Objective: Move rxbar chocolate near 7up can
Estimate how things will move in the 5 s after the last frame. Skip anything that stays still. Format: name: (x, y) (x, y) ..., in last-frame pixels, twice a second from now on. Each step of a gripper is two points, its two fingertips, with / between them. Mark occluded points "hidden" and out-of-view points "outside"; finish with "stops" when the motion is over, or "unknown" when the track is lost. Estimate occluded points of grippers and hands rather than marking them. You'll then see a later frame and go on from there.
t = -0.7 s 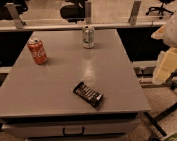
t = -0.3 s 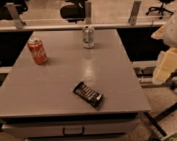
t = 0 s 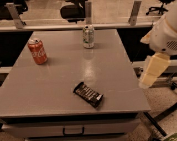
black rxbar chocolate bar: (88, 95) (88, 95) (88, 95) (88, 95) (88, 95) (88, 95) (88, 94) (90, 88) (94, 73) (97, 62) (97, 56)
robot gripper: (144, 86)/(142, 41) (125, 94)/(126, 50) (109, 101)/(114, 59) (97, 107)/(104, 68) (90, 113)/(98, 74) (89, 110)/(95, 83) (90, 103)/(93, 90) (92, 95)/(94, 87) (96, 79)/(98, 72) (99, 66)/(100, 60) (98, 60)/(100, 55)

